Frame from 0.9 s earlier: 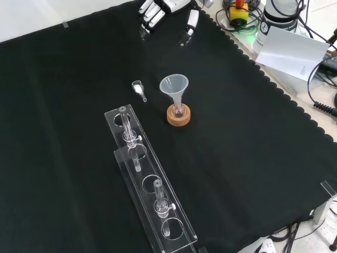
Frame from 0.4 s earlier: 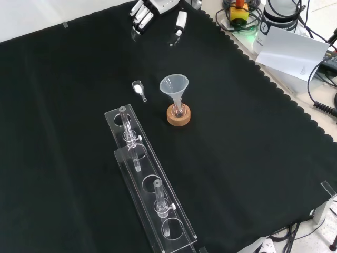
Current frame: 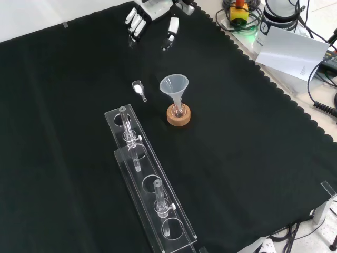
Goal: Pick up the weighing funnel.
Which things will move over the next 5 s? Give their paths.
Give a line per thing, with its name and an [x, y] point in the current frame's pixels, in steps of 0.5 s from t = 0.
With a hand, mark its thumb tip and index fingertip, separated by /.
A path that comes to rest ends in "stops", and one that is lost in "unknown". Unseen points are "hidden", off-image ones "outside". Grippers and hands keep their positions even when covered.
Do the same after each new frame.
five-fingered robot hand: [164, 50]/[131, 46] [158, 53]/[127, 52] [154, 62]/[124, 62] [152, 69]/[123, 70] [151, 75]/[123, 76] [151, 79]/[123, 82] [151, 82]/[125, 85] [151, 84]/[125, 87] [151, 86]/[125, 89] [151, 87]/[125, 91] [151, 88]/[126, 92]

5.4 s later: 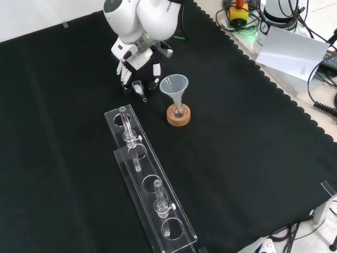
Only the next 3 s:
glass weighing funnel with white powder: [139, 90] [139, 90] [140, 90] [141, 89] [141, 87] [140, 82] [138, 77]
five-fingered robot hand: [151, 89]/[126, 93] [151, 90]/[127, 94] [151, 91]/[130, 93] [149, 90]/[132, 93] [148, 90]/[134, 92] [147, 84]/[133, 87] [146, 79]/[132, 81]

